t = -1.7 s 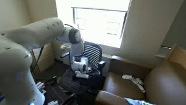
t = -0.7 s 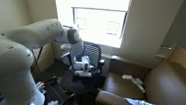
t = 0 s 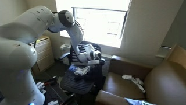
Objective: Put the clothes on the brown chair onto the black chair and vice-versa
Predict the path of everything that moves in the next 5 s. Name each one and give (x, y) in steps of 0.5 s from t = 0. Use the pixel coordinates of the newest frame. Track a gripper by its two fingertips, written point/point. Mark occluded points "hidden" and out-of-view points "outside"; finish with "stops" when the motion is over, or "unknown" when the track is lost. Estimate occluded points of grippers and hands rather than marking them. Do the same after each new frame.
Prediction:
dark navy garment: (93, 76) (99, 74) (104, 73) (117, 72) (139, 75) (143, 80) (129, 90) stops
gripper: (99, 67)/(99, 67) (113, 55)/(112, 55) (118, 54)/(118, 54) (135, 46)/(135, 46) (160, 36)/(159, 36) (163, 46)/(162, 46) (152, 52)/(147, 49) (148, 65)/(142, 61) (144, 89)/(139, 83) outside/(144, 101) outside

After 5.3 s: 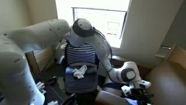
light blue T-shirt: (139, 103) (139, 103) (141, 103) (148, 99) (143, 77) (132, 62) (120, 57) (109, 52) (100, 48) (89, 43) (89, 45)
gripper: outside outside outside (163, 97)/(163, 96) (170, 57)/(170, 56) (140, 48)/(140, 47) (125, 45)/(125, 45) (105, 35)/(105, 34) (96, 34)/(96, 33) (89, 29)/(89, 29) (89, 30)/(89, 29)

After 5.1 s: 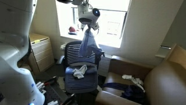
light blue T-shirt: (89, 45) (90, 50) (91, 55) (91, 60) stops
gripper: (88, 31)/(89, 29) (87, 38)/(87, 33) (84, 41)/(83, 34) (76, 45)/(75, 39) (73, 52)/(71, 46) (70, 60)/(67, 56) (74, 63)/(70, 59) (76, 67)/(72, 63) (80, 66)/(76, 62) (80, 66)/(78, 62) (78, 71)/(76, 66)

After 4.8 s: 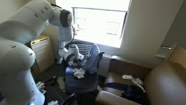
light blue T-shirt: (91, 60) (91, 60) (91, 60) (91, 60) (91, 60) (91, 60) (91, 60) (91, 60) (91, 59) (92, 59) (93, 56)
white socks: (80, 72) (80, 72) (80, 72) (80, 72) (80, 72) (80, 72) (80, 72) (80, 72) (80, 72) (80, 71) (83, 64)
gripper: (80, 67)/(78, 63) (77, 75)/(75, 70) (77, 77)/(75, 72) (79, 78)/(78, 73) (79, 77)/(78, 72) (79, 76)/(78, 71) (79, 78)/(78, 73) (78, 76)/(78, 74) (78, 75)/(78, 75) (85, 62)/(85, 62) (90, 48)/(90, 48)

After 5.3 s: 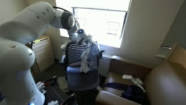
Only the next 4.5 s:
white socks: (85, 59) (82, 55) (81, 51) (89, 51) (101, 49) (112, 53) (122, 60) (122, 76) (119, 90) (118, 93)
gripper: (91, 41)/(91, 41) (85, 30)/(85, 30) (83, 31)/(83, 31) (91, 18)/(90, 18) (104, 10)/(104, 10) (128, 13)/(128, 13) (134, 21)/(133, 20) (130, 42)/(130, 42) (127, 58)/(125, 56) (125, 58)/(122, 54)

